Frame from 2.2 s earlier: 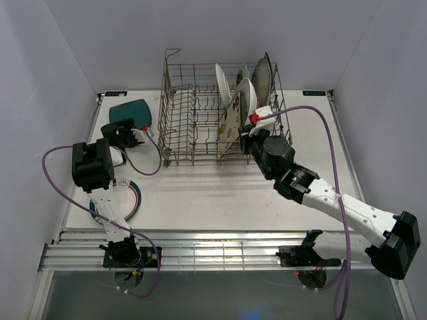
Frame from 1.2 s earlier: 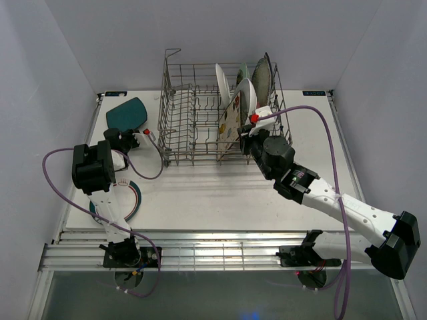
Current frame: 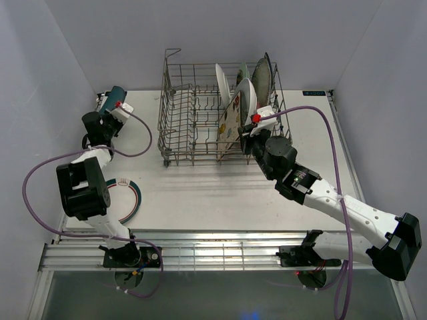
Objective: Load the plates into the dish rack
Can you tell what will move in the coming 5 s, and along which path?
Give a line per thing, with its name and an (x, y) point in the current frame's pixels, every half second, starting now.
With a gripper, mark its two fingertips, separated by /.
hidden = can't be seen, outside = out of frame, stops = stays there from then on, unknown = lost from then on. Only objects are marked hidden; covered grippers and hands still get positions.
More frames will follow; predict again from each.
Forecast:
dark teal square plate: (112, 104) (111, 81) (109, 58) (129, 47) (158, 51) (181, 61) (193, 65) (202, 62) (216, 69) (222, 72) (217, 68)
robot's left gripper: (117, 116)/(117, 116) (111, 97)/(111, 97) (106, 67)/(106, 67) (126, 51)/(126, 51) (166, 46)/(166, 46) (183, 59)/(183, 59) (192, 61)/(192, 61) (199, 57)/(199, 57) (216, 66)/(216, 66) (219, 68)/(219, 68) (215, 63)/(215, 63)

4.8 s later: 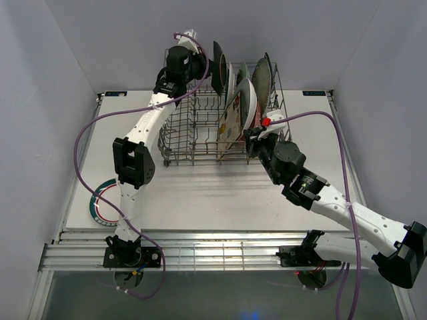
dark teal square plate: (219, 69) (214, 67) (214, 72) (213, 78) (213, 81) (213, 85) (213, 83) (213, 83) (214, 84) (215, 85) (216, 87)
robot's left gripper: (217, 65)/(217, 65) (213, 63)/(213, 63) (212, 66)/(212, 66) (211, 72)/(211, 72) (211, 74)/(211, 74) (211, 81)/(211, 81) (212, 77)/(212, 77) (212, 76)/(213, 76) (212, 76)/(212, 76) (212, 79)/(212, 79) (211, 79)/(216, 78)

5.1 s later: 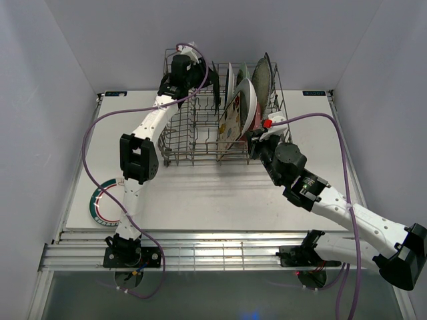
robot's left gripper: (213, 78)/(218, 77) (214, 77)/(221, 75) (207, 62)/(222, 61) (193, 58)/(211, 62) (163, 61)/(187, 72) (153, 88)/(177, 102) (143, 115)/(167, 130) (137, 136)/(160, 150) (127, 153)/(150, 166) (127, 174)/(145, 188) (130, 189)/(146, 205)
robot's right gripper: (247, 131)/(249, 130) (247, 131)/(249, 130) (247, 131)/(249, 130) (246, 131)/(249, 130) (245, 132)/(248, 131) (245, 132)/(248, 131) (244, 133)/(247, 132) (242, 134)/(248, 132) (240, 136)/(249, 134) (242, 135)/(252, 132) (245, 135)/(255, 132)

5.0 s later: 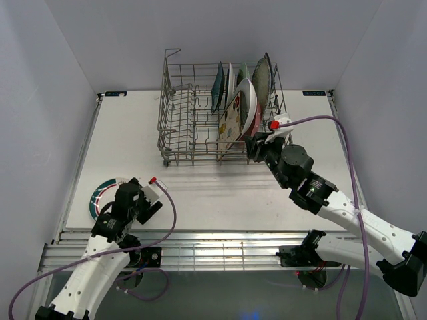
white plate with green and red rim: (115, 202) (115, 202) (115, 202) (116, 200) (117, 194) (121, 186) (120, 174) (115, 160) (113, 138) (119, 106) (139, 86)
robot's left gripper: (130, 192)/(146, 207) (126, 198)/(141, 213) (126, 198)/(139, 211) (128, 202)/(138, 213) (132, 206)/(134, 209) (133, 191)/(134, 192) (132, 179)/(133, 180) (127, 167)/(128, 168) (126, 146)/(127, 147) (131, 118)/(133, 119) (145, 98)/(146, 99)
robot's right gripper: (245, 135)/(255, 132) (247, 140)/(257, 137) (248, 140)/(258, 136) (247, 140)/(258, 137) (247, 140)/(257, 137) (246, 141)/(256, 138) (245, 141)/(255, 138) (245, 141)/(255, 138) (244, 142)/(254, 138) (242, 143)/(252, 139) (233, 144)/(255, 136)

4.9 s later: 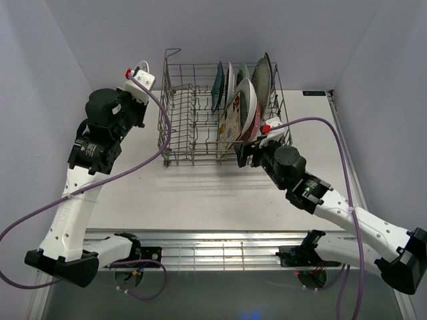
white plate with green and red rim: (135, 87) (164, 79) (182, 65) (191, 63) (198, 63) (203, 75) (205, 78) (203, 79) (200, 81) (200, 86) (200, 87)
robot's left gripper: (143, 99)/(144, 100) (164, 86)/(165, 87) (182, 63)/(183, 63) (194, 55)/(195, 55) (197, 52)/(198, 52) (202, 61)/(203, 61) (205, 67)/(206, 66) (199, 63)/(199, 63) (195, 65)/(196, 65) (197, 73)/(197, 73) (198, 75)/(198, 74)
robot's right gripper: (235, 145)/(256, 137) (235, 141)/(257, 133) (238, 139)/(260, 132) stops

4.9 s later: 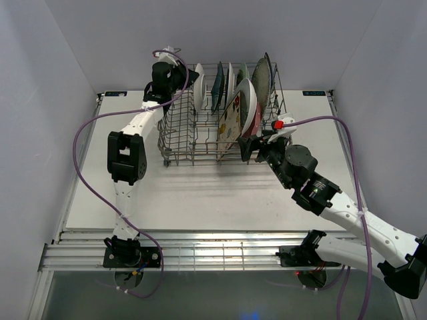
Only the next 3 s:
robot's left gripper: (198, 75)/(198, 74) (199, 77)/(204, 75) (199, 75)/(209, 72) (193, 63)/(208, 62) (176, 72)/(194, 76) (153, 102)/(175, 111) (145, 138)/(167, 146)
robot's right gripper: (239, 137)/(261, 130) (239, 137)/(262, 130) (240, 137)/(262, 130) (238, 138)/(261, 131) (239, 137)/(262, 130) (239, 137)/(262, 131) (242, 158)/(263, 153)

